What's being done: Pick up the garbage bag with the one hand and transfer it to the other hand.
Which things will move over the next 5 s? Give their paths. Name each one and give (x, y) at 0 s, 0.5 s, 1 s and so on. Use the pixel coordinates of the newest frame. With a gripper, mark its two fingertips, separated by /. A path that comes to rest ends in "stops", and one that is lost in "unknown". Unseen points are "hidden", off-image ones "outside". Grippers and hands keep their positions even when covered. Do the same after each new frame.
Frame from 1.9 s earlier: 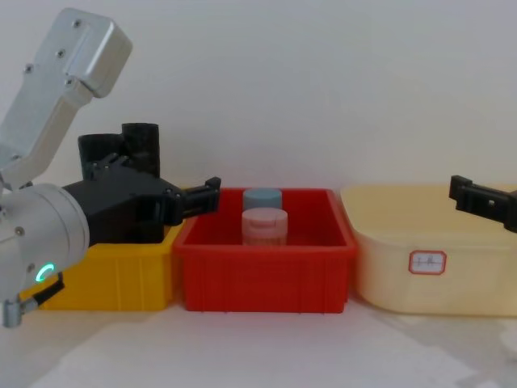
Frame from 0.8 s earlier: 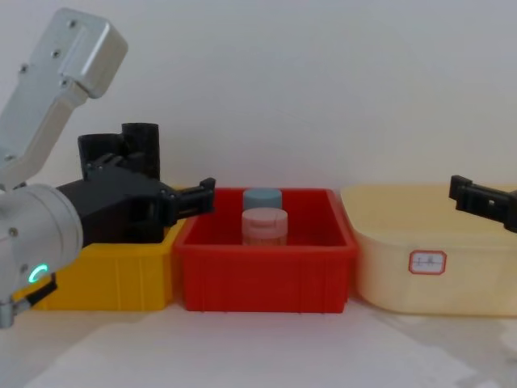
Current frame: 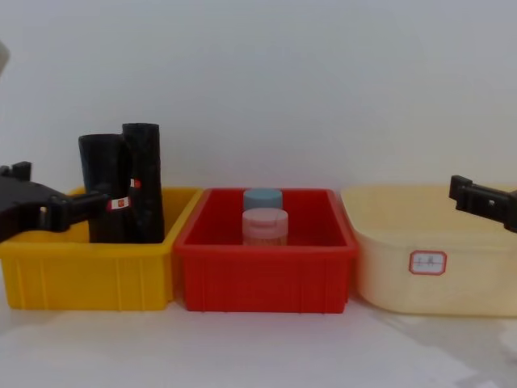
black garbage bag roll: (110, 209) (110, 209) (110, 209) (110, 209) (110, 209) (111, 209) (118, 197) (154, 140) (197, 85) (269, 58) (300, 70)
robot's left gripper: (33, 166)/(106, 189) (9, 166)/(82, 183) (31, 168)/(99, 181) (57, 162)/(120, 175) (72, 153)/(133, 165) (89, 143)/(132, 152) (96, 143)/(126, 148) (120, 84)/(146, 89) (179, 7)/(204, 10) outside outside

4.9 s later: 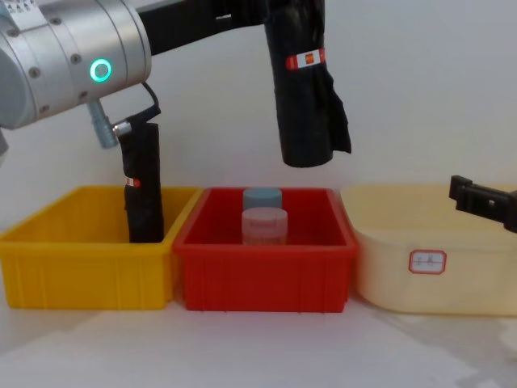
black garbage bag roll: (301, 68) (296, 78) (291, 89) (290, 90) (289, 90) (289, 91) (289, 91) (288, 91) (287, 91) (292, 89) (318, 83)
robot's left gripper: outside (271, 6)/(296, 4) (269, 11)/(294, 9) (268, 13)/(293, 11) (268, 13)/(293, 11) (268, 13)/(293, 11) (268, 13)/(293, 11) (268, 13)/(293, 11) (268, 13)/(293, 11) (262, 13)/(301, 10) (249, 14)/(314, 9)
robot's right gripper: (448, 183)/outside (440, 180)/(513, 168) (393, 163)/(459, 146) (332, 152)/(393, 130) (303, 151)/(362, 125) (283, 157)/(340, 131) (269, 162)/(324, 136) (260, 157)/(310, 134) (257, 151)/(286, 139) (255, 150)/(283, 138) (285, 141)/(313, 131)

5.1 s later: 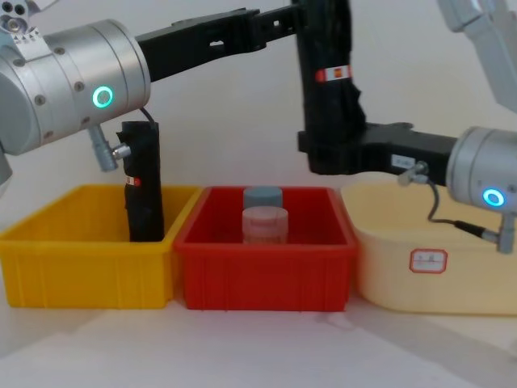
black garbage bag roll: (329, 82) (410, 83) (455, 111) (477, 157) (498, 203) (502, 212) stops
robot's left gripper: (249, 14)/(314, 9) (249, 14)/(314, 9) (249, 14)/(314, 9) (248, 15)/(313, 10) (203, 14)/(268, 8) (120, 9)/(186, 5) outside outside outside stops
robot's right gripper: (294, 138)/(323, 129) (374, 133)/(403, 126) (451, 144)/(484, 138) (465, 140)/outside (431, 83)/(492, 67) (358, 68)/(416, 51) (278, 128)/(331, 107) (235, 177)/(284, 151) (228, 194)/(275, 167) (227, 204)/(273, 179) (232, 207)/(277, 183)

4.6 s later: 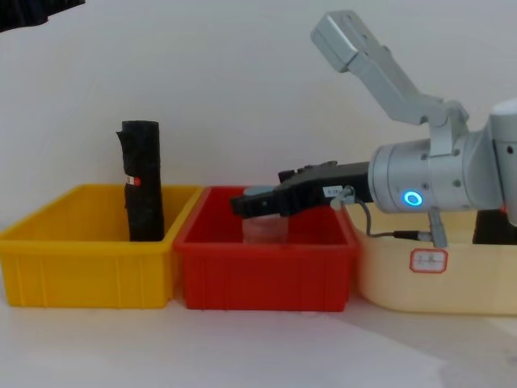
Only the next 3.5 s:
pink-lidded toothpick jar: (265, 245) (265, 244) (264, 242) (264, 241) (296, 192) (329, 143) (360, 191) (385, 229)
robot's right gripper: (228, 204)/(274, 179) (232, 210)/(277, 185) (233, 231)/(274, 203) (237, 225)/(266, 205) (244, 178)/(275, 161) (308, 120)/(341, 107) (366, 146)/(399, 133) (374, 168)/(423, 147)

